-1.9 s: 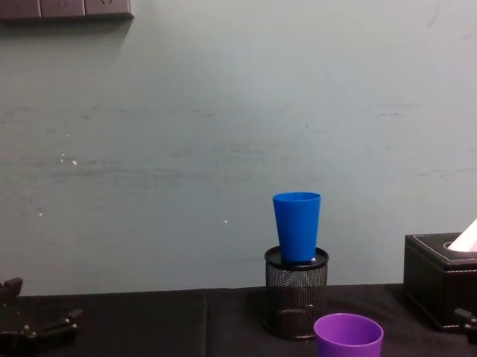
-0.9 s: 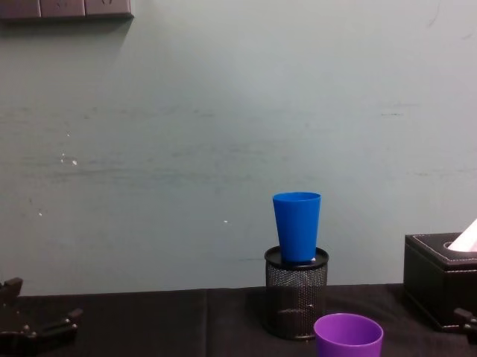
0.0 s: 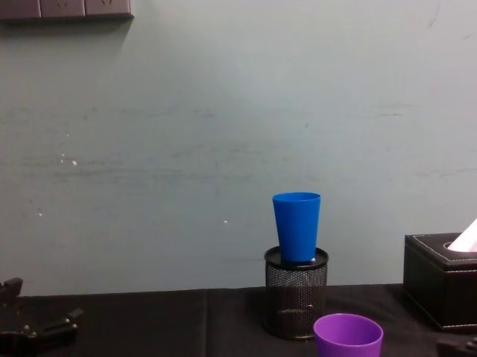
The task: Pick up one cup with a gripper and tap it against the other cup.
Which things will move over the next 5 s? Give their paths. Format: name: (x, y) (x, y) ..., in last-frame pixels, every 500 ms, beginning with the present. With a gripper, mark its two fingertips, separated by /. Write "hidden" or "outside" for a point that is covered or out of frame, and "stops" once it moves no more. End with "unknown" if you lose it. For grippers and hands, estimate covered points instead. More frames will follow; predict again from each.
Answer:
purple plastic cup: (348, 351) (348, 351) (348, 351) (341, 351) (347, 332) (355, 309) (364, 286) (365, 281) stops
robot's right gripper: outside/(442, 350) outside/(384, 332) outside/(355, 332) (306, 351)/(341, 329) (317, 302)/(350, 282) (328, 262)/(362, 247) stops

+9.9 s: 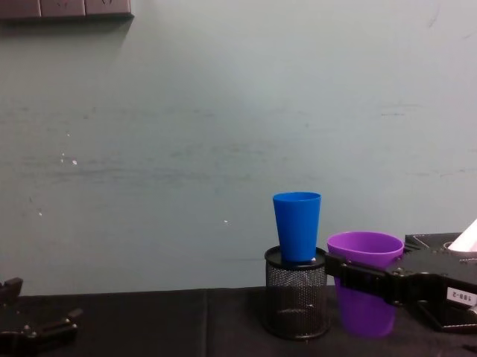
purple plastic cup: (365, 281) (363, 281) (349, 275) (323, 257) (312, 246) (313, 242) stops
robot's right gripper: (328, 262)/(362, 247) (328, 262)/(362, 247) (312, 261)/(346, 245) (289, 239)/(323, 227) (282, 224)/(314, 216) stops

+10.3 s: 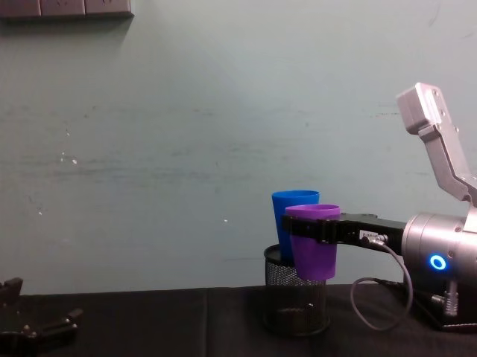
purple plastic cup: (314, 241) (314, 241) (314, 241) (314, 241) (318, 247) (323, 254) (330, 268) (343, 303) (353, 335) (355, 347) (358, 350)
robot's right gripper: (284, 222)/(317, 217) (284, 222)/(317, 217) (284, 222)/(317, 217) (284, 222)/(317, 217) (284, 222)/(317, 217) (284, 222)/(317, 217) (299, 246)/(333, 239) (304, 297)/(341, 280) (321, 325)/(359, 308) (315, 338)/(356, 321) (313, 310)/(364, 289)

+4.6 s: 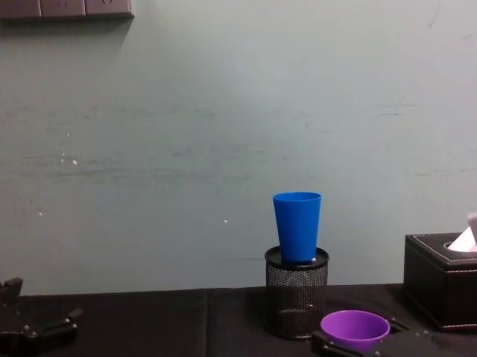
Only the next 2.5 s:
robot's right gripper: (315, 340)/(358, 321) (315, 297)/(367, 277) (384, 248)/(441, 233) (404, 277)/(463, 260) stops

